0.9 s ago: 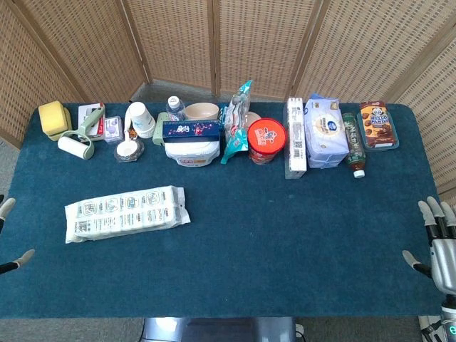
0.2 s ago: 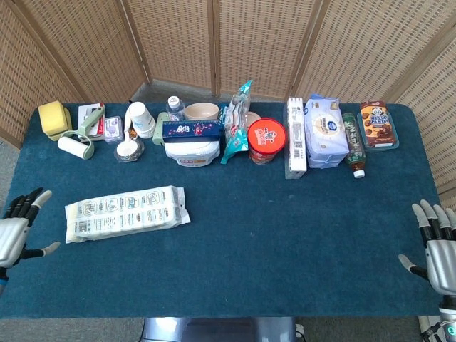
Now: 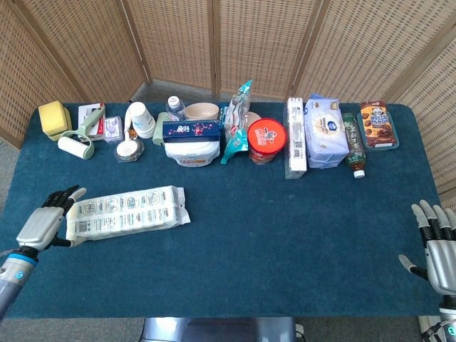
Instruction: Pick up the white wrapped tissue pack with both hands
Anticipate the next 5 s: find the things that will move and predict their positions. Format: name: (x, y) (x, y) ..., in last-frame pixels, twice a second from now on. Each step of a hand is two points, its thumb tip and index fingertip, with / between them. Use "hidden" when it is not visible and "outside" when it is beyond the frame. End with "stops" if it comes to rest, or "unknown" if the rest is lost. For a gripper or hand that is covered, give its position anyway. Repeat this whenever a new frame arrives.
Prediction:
white wrapped tissue pack: (126, 214) (126, 214) (124, 216) (130, 215) (160, 225) (199, 227) (238, 230) (263, 232) (275, 231) stops
left robot hand: (83, 240)/(85, 189) (90, 242)/(93, 195) (87, 245)/(94, 201) (93, 244)/(99, 202) (110, 244)/(130, 203) (149, 239)/(173, 201) (189, 240)/(213, 202) (214, 242)/(236, 204) (229, 244)/(250, 204) (230, 244)/(252, 203) (226, 245)/(254, 194)
right robot hand: (399, 255)/(413, 205) (400, 256)/(415, 205) (400, 256)/(415, 205) (395, 259)/(407, 207) (377, 262)/(387, 209) (344, 266)/(346, 210) (322, 265)/(320, 208) (311, 266)/(308, 209) (300, 261)/(296, 204) (290, 256)/(284, 209) (287, 256)/(280, 210)

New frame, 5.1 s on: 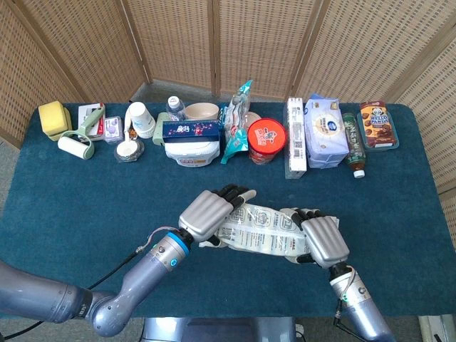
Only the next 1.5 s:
left robot hand: (225, 245)/(255, 192) (154, 239)/(168, 185) (83, 234)/(80, 177) (40, 230)/(28, 173)

